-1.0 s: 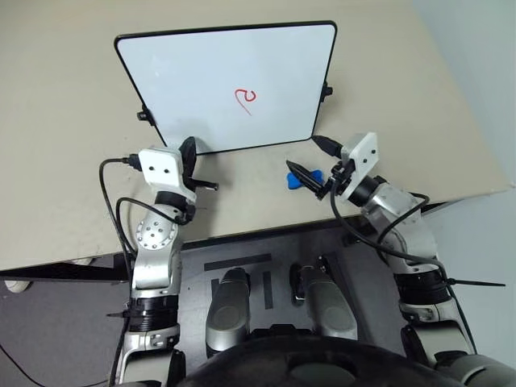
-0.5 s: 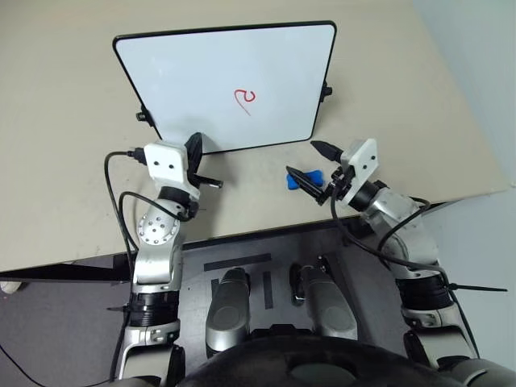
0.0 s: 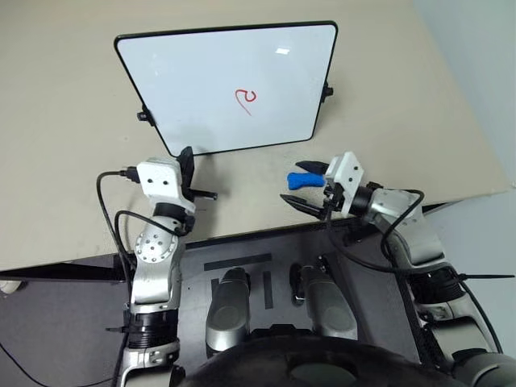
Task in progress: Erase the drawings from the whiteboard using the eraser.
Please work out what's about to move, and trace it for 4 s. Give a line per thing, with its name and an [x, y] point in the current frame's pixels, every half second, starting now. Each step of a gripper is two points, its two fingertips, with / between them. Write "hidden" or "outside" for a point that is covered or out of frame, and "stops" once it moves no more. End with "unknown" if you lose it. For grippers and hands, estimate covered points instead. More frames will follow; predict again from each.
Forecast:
blue bone-shaped eraser: [305, 180] [306, 179] [306, 175] [287, 155] [257, 119] [250, 102] [251, 90] [244, 105] [238, 91]
left gripper: [189, 146]/[187, 151] [193, 148]/[191, 153] [196, 144]/[194, 149] [195, 143]/[193, 147] [192, 143]/[190, 147] [192, 142]/[189, 147] [195, 141]/[193, 146] stops
right gripper: [280, 195]/[295, 164] [291, 207]/[304, 174] [295, 193]/[304, 173] [282, 161]/[285, 156] [254, 126]/[255, 121] [246, 109]/[248, 104] [246, 99]/[248, 94] [239, 112]/[242, 106] [234, 100]/[235, 95]

